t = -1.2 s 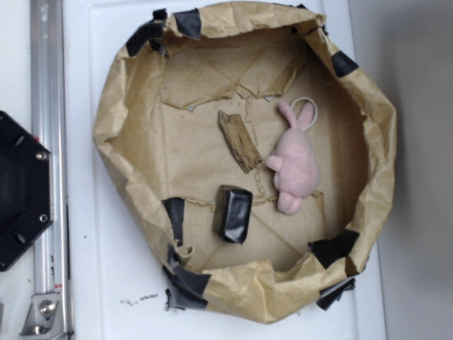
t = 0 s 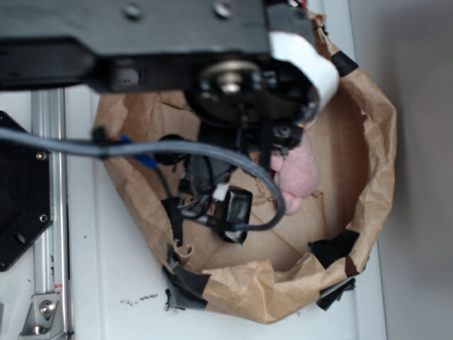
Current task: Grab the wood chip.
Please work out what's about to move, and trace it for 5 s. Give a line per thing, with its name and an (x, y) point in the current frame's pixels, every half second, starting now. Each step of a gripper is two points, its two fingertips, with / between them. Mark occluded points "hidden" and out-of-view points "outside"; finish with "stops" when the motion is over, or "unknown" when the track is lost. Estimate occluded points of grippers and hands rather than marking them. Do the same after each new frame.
brown wood chip: (239, 141) hidden hidden hidden hidden hidden (204, 140) hidden hidden hidden hidden
black taped box: (234, 214) (248, 214) (258, 213) (256, 219) stops
pink plush bunny: (295, 160) (300, 160) (308, 156) (302, 161) stops
black robot gripper: (216, 138)/(265, 140) (248, 148)/(290, 134) (275, 152)/(310, 127) (247, 148)/(287, 121) (228, 140)/(270, 112) (205, 141)/(247, 113) (178, 150)/(219, 126) (173, 152)/(213, 131) (180, 151)/(217, 130) (203, 147)/(239, 128) (223, 144)/(260, 125)

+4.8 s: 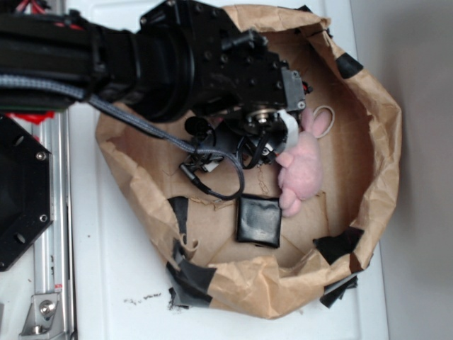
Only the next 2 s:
black robot gripper: (223, 144)/(260, 125) (224, 144)/(260, 125) (225, 132)/(265, 124) (220, 135)/(259, 124) (216, 139)/(257, 127)

